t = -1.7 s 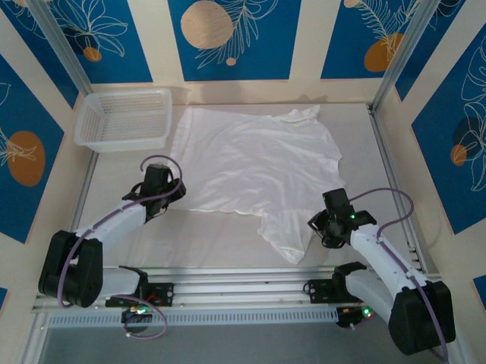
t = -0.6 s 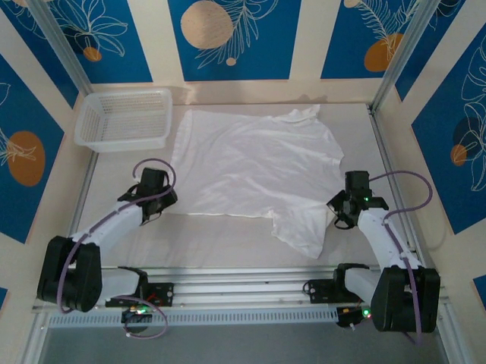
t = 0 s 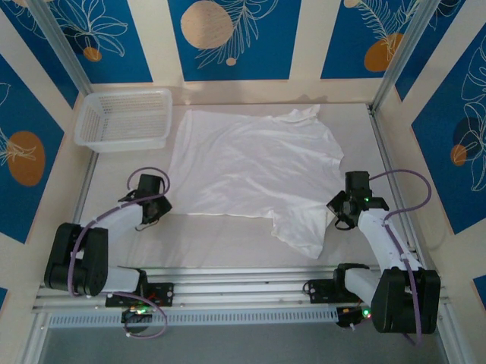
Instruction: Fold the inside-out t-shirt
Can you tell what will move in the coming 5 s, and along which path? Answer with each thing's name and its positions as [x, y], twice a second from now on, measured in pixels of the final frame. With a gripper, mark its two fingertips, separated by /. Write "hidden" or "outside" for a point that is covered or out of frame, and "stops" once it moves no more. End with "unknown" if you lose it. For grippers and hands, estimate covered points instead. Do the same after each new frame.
white t-shirt: [259, 171] [259, 171] [259, 171] [259, 171] [260, 173] [262, 176] [264, 171] [264, 163] stops
robot's left gripper: [155, 212]/[165, 205] [160, 208]/[163, 206] [159, 211]/[167, 205] [161, 210]/[168, 205] [162, 208]/[163, 208] [154, 212]/[155, 212] [162, 180]/[163, 180] [170, 171]/[170, 171] [168, 166]/[180, 159] [203, 179]/[218, 181] [202, 182]/[217, 184]
robot's right gripper: [339, 209]/[339, 209] [339, 209]/[339, 209] [339, 209]/[339, 209] [339, 209]/[339, 209] [339, 210]/[340, 210] [350, 213]/[350, 213] [351, 190]/[351, 190] [349, 180]/[350, 181] [344, 172]/[355, 181] [324, 211]/[335, 219] [315, 188]/[315, 188]

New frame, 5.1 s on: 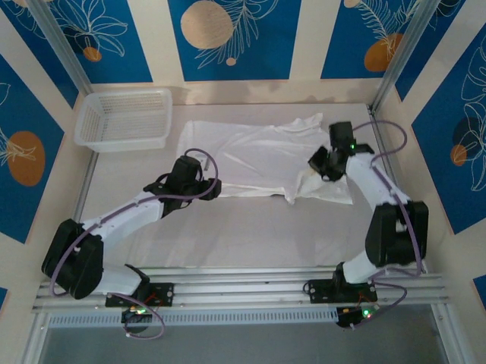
white t-shirt: [261, 160] [261, 160] [261, 161] [247, 183] [241, 192] stops
robot's left gripper: [203, 183]/[218, 185] [210, 178]/[215, 178] [203, 182]/[203, 182] [192, 220]/[192, 219] [178, 222]/[178, 222] [165, 222]/[165, 222] [163, 211]/[171, 206] [166, 176]/[181, 172] [168, 178]/[185, 175] [170, 178]/[187, 175] [158, 158]/[173, 155]
robot's right gripper: [315, 168]/[315, 169] [319, 159]/[325, 165] [299, 192]/[299, 192] [305, 228]/[305, 228] [308, 195]/[308, 196] [304, 220]/[305, 220] [309, 203]/[310, 203] [305, 144]/[316, 144] [292, 152]/[303, 149] [296, 150]/[300, 149] [300, 150]/[300, 150]

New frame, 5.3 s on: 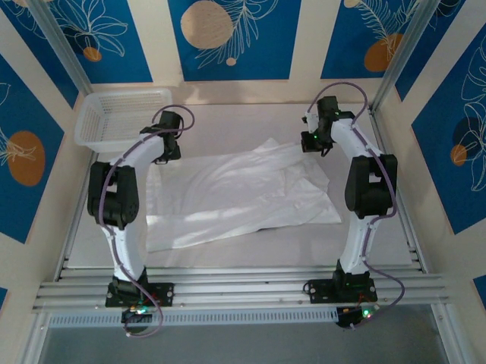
white t-shirt: [241, 195] [241, 195] [241, 195] [241, 195] [245, 193] [246, 193] [246, 194] [247, 196] [247, 199] stops
robot's left gripper: [156, 156]/[170, 154] [148, 161]/[160, 159] [152, 165]/[162, 164] [155, 165]/[155, 165] [152, 157]/[153, 157] [172, 159]/[172, 159] [169, 157]/[169, 156] [157, 163]/[157, 163] [151, 179]/[151, 179] [149, 185]/[161, 178] [172, 182]/[188, 177]
robot's right gripper: [305, 148]/[305, 148] [304, 149]/[305, 149] [304, 150]/[305, 150] [306, 150]/[307, 150] [323, 151]/[323, 151] [317, 151]/[317, 151] [317, 150]/[317, 150] [325, 158]/[325, 158] [324, 173]/[325, 173] [317, 158]/[328, 166] [295, 162]/[305, 164]

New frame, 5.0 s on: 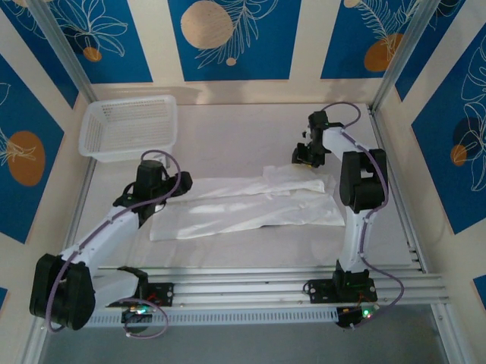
robot's left gripper: [172, 182]/[188, 178] [175, 187]/[190, 182] [178, 185]/[194, 181] [179, 187]/[195, 183] [180, 187]/[195, 184] [180, 187]/[196, 184] [179, 183]/[201, 179] [182, 183]/[204, 179] [182, 184]/[205, 182] stops
robot's right gripper: [295, 162]/[305, 164] [298, 158]/[298, 158] [294, 162]/[305, 163] [294, 164]/[294, 164] [273, 163]/[283, 163] [266, 167]/[269, 167] [277, 176]/[277, 176] [286, 187]/[297, 190] [274, 174]/[287, 173] [284, 175]/[284, 175] [311, 209]/[319, 212]

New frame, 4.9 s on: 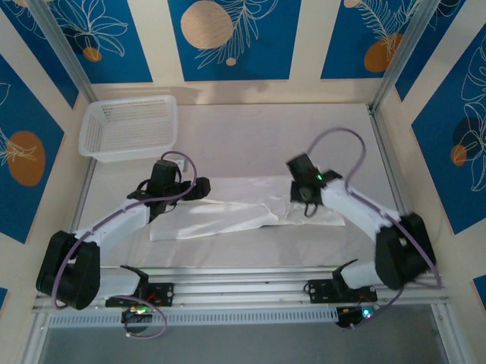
white t-shirt: [245, 205] [245, 205] [246, 201] [253, 188] [251, 186] [248, 188] [248, 189] [252, 192] [253, 192] [256, 187] [260, 174]
robot's left gripper: [184, 187]/[207, 185] [202, 186]/[206, 186] [209, 190]/[209, 190] [245, 153]/[246, 153] [284, 152]/[284, 152] [242, 129]/[256, 129] [210, 184]/[225, 182] [218, 221]/[230, 217] [231, 224]/[233, 223] [235, 222]/[235, 222] [243, 187]/[243, 187]
robot's right gripper: [304, 193]/[306, 193] [304, 176]/[304, 176] [301, 192]/[302, 192] [297, 206]/[298, 207] [239, 225]/[239, 226] [257, 206]/[268, 210] [260, 223]/[260, 223] [269, 224]/[269, 224] [269, 225]/[269, 225] [273, 227]/[273, 228] [281, 190]/[281, 190]

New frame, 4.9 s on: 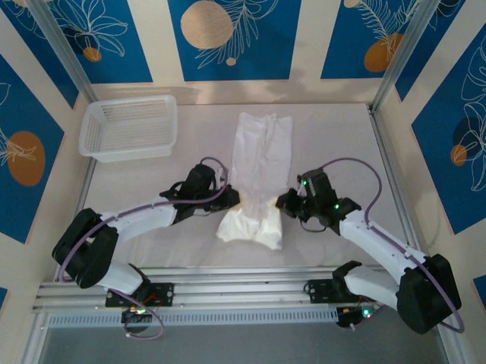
white t-shirt: [259, 180] [263, 147] [264, 147] [263, 150] [262, 153] [257, 174] [257, 181] [257, 183] [257, 183] [257, 181] [257, 179]
robot's left gripper: [240, 199]/[241, 199] [248, 139]/[248, 139] [241, 139]/[249, 133] [228, 153]/[235, 149] [240, 163]/[241, 162] [224, 198]/[229, 196] [224, 204]/[234, 201] [229, 208]/[235, 206] [233, 206]/[233, 206] [236, 172]/[236, 172] [234, 140]/[240, 136]
robot's right gripper: [277, 204]/[277, 204] [289, 145]/[289, 145] [283, 130]/[290, 136] [289, 161]/[298, 168] [284, 171]/[284, 171] [280, 204]/[286, 208] [288, 198]/[297, 205] [288, 201]/[288, 201] [287, 202]/[287, 202] [284, 173]/[284, 173] [282, 136]/[288, 140]

